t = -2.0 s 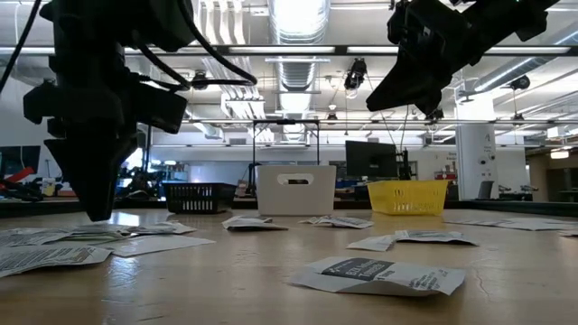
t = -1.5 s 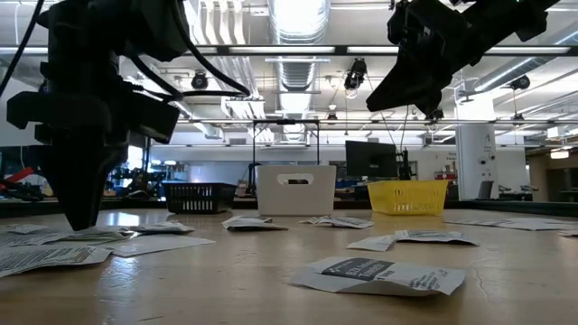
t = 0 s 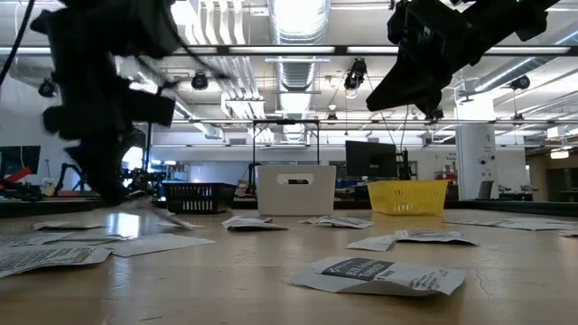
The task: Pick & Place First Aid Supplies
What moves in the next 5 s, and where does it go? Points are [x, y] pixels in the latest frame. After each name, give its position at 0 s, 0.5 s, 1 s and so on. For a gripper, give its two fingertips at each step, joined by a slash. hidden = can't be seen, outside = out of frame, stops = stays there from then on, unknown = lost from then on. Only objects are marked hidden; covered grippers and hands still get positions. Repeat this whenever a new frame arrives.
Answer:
small white sachet: [124, 206] [174, 149] [204, 140] [212, 142] [209, 178] [204, 195] hidden hidden hidden hidden hidden
robot's left gripper: [114, 203]/[114, 203] [173, 141]/[173, 141] [197, 139]/[197, 139] [201, 140]/[201, 140] [196, 174]/[196, 174] [195, 176]/[195, 176] [198, 164]/[203, 168] [204, 145]/[209, 150] [210, 134]/[214, 137] [199, 119]/[200, 120] [181, 118]/[181, 118]
robot's right gripper: [367, 106]/[368, 109] [368, 107]/[368, 110] [370, 111]/[371, 114] [367, 111]/[369, 112] [368, 111]/[369, 112] [368, 112]/[369, 113] [367, 112]/[370, 113] [376, 96]/[377, 99] [399, 77]/[396, 82] [435, 64]/[431, 70] [496, 83]/[487, 88]

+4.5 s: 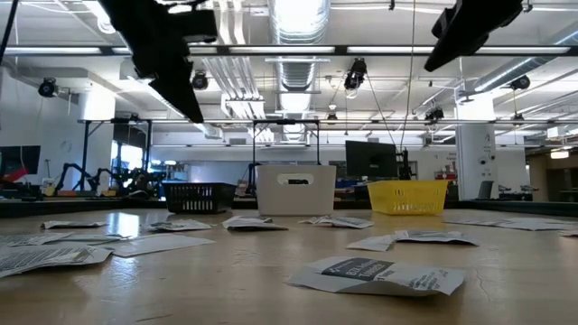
flat white square gauze packet: [477, 222] [477, 222] [477, 222] [477, 222] [477, 222] [477, 222] [475, 222] [472, 222] [467, 222] [462, 221] [461, 221]
flat white printed packet: [531, 225] [531, 225] [531, 225] [531, 225] [531, 225] [531, 225] [527, 224] [521, 224] [517, 224] [512, 224] [511, 224]
robot's left gripper: [199, 119]/[200, 120] [181, 118]/[181, 118] [163, 120]/[161, 118] [153, 116]/[146, 115] stops
robot's right gripper: [435, 64]/[431, 70] [496, 83]/[487, 88] [540, 145]/[526, 144] [503, 181]/[494, 178] [478, 203]/[474, 201] [489, 222]/[480, 217] [491, 228]/[486, 224] [484, 233]/[483, 232] [469, 214]/[468, 213] [466, 206]/[464, 205] [468, 214]/[462, 211]

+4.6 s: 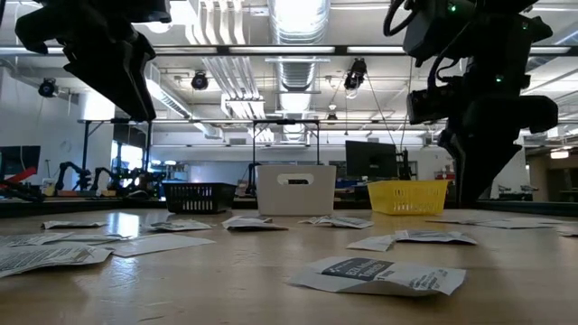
flat white square gauze packet: [461, 221] [461, 221] [461, 221] [459, 219] [427, 203] [380, 163] [328, 117] [301, 99] [298, 109] [298, 123] hidden
flat white printed packet: [511, 224] [511, 224] [511, 224] [504, 223] [483, 206] [467, 213] [452, 226] stops
robot's left gripper: [153, 116]/[147, 118] [153, 116]/[148, 118] [154, 116]/[148, 118] [154, 116]/[148, 118] [154, 116]/[148, 118] [179, 111]/[173, 112] [217, 94]/[210, 95] [213, 101]/[206, 103] [208, 107]/[201, 109] [179, 137]/[174, 139] [163, 147]/[158, 150]
robot's right gripper: [465, 206]/[462, 204] [463, 216]/[459, 214] [469, 227]/[466, 225] [467, 225]/[467, 225] [437, 197]/[437, 197] [409, 158]/[409, 158] [348, 113]/[348, 113] [309, 96]/[309, 96] [308, 103]/[308, 103] [302, 149]/[302, 149] [303, 166]/[303, 166]

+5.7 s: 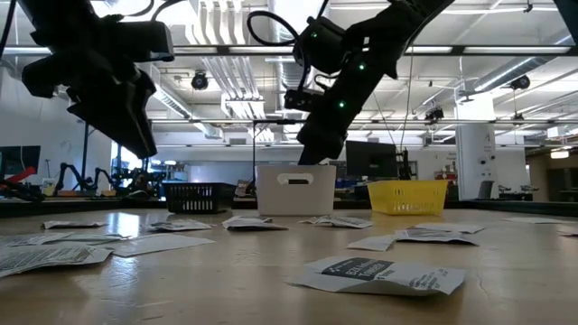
small white sachet: [73, 225] [73, 225] [73, 225] [73, 225] [73, 225] [73, 225] [72, 226] [71, 226] [78, 217] [88, 206] [138, 165]
robot's left gripper: [154, 152]/[148, 155] [128, 159]/[121, 159] [59, 168]/[37, 164] [54, 182]/[23, 185] [59, 203]/[28, 209] [61, 217]/[30, 224] [51, 231]/[26, 237] [48, 233]/[32, 238] [60, 220]/[58, 221] [72, 199]/[72, 199] [121, 164]/[121, 164]
robot's right gripper: [299, 170]/[301, 167] [308, 131]/[312, 129] [323, 117]/[324, 117] [341, 126]/[342, 126] [341, 126]/[342, 126] [339, 125]/[340, 125] [338, 124]/[339, 124] [338, 124]/[338, 124] [338, 124]/[338, 124] [339, 124]/[340, 124] [375, 120]/[374, 120]

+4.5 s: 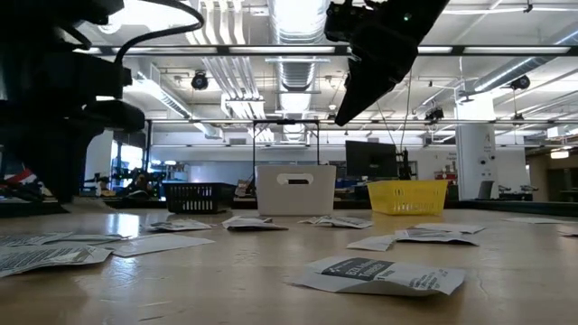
small white sachet: [88, 206] [138, 165] [181, 136] [190, 156] [200, 176] hidden hidden hidden hidden hidden hidden
robot's left gripper: [72, 199]/[72, 199] [121, 164]/[121, 164] [177, 130]/[177, 130] [195, 154]/[195, 154] [198, 173]/[198, 173] [203, 179]/[203, 180] [204, 176]/[204, 181] [204, 155]/[205, 161] [200, 160]/[200, 163] [204, 154]/[202, 157] [228, 135]/[222, 136]
robot's right gripper: [339, 124]/[340, 124] [375, 120]/[374, 120] [380, 113]/[380, 112] [378, 112]/[378, 112] [377, 112]/[377, 112] [378, 113]/[379, 113] [379, 113]/[379, 113] [383, 115]/[383, 115] [427, 137]/[426, 136] [469, 146]/[467, 146] [492, 136]/[487, 138]

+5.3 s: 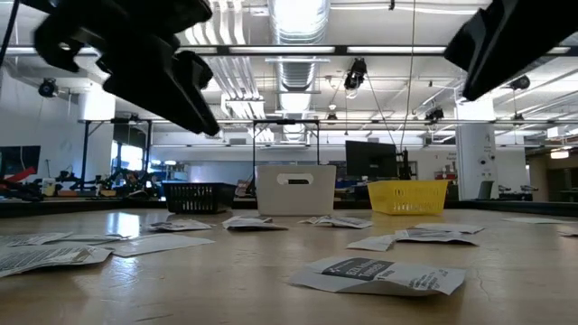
white packet with dense black text: [43, 259] [43, 259] [43, 259] [43, 259] [43, 259] [43, 259] [42, 260] [42, 260] [39, 266] [41, 270] [44, 271]
robot's left gripper: [214, 131]/[203, 130] [142, 137]/[115, 134] [106, 133]/[66, 122] [118, 91]/[59, 65] [113, 176]/[38, 165] [133, 231]/[75, 235] [113, 246]/[48, 250] [116, 243]/[49, 246] [113, 268]/[47, 274] [102, 270]/[86, 272] [107, 245]/[106, 245]
robot's right gripper: [476, 94]/[468, 99] [449, 88]/[439, 91] [435, 50]/[424, 55] [439, 47]/[428, 53] [449, 61]/[438, 66] [448, 61]/[438, 67] [449, 64]/[439, 69] [449, 64]/[439, 69] [449, 64]/[438, 70] [448, 64]/[438, 70] [459, 60]/[447, 66]

